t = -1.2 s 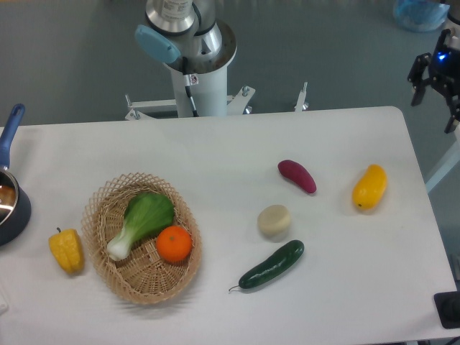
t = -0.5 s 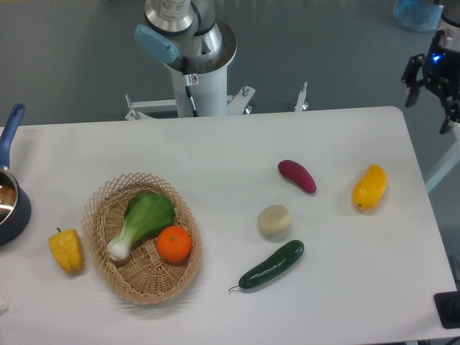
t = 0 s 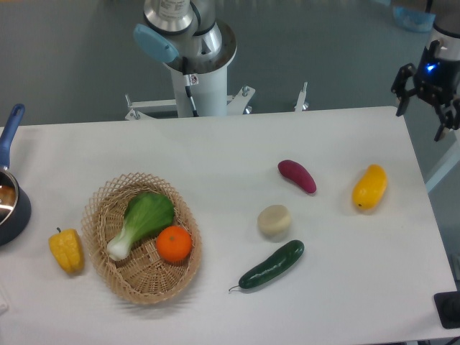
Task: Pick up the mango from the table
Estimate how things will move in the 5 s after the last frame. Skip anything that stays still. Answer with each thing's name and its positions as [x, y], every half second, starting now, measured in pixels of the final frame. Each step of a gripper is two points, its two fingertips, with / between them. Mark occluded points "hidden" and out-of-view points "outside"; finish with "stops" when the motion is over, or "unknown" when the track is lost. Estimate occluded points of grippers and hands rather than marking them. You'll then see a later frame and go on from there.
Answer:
yellow mango: [369, 187] [369, 187] [369, 187] [369, 187] [369, 187] [369, 187] [369, 187] [367, 187] [362, 185] [358, 182] [354, 180]
gripper: [441, 133]/[405, 112] [430, 153]/[391, 136] [414, 177]/[379, 158] [402, 185]/[369, 166] [396, 184]/[364, 165] [393, 181]/[363, 161] [392, 186]/[362, 166] [386, 188]/[361, 171] [382, 186]/[367, 176] [387, 181]/[372, 174] [372, 184]/[352, 178]

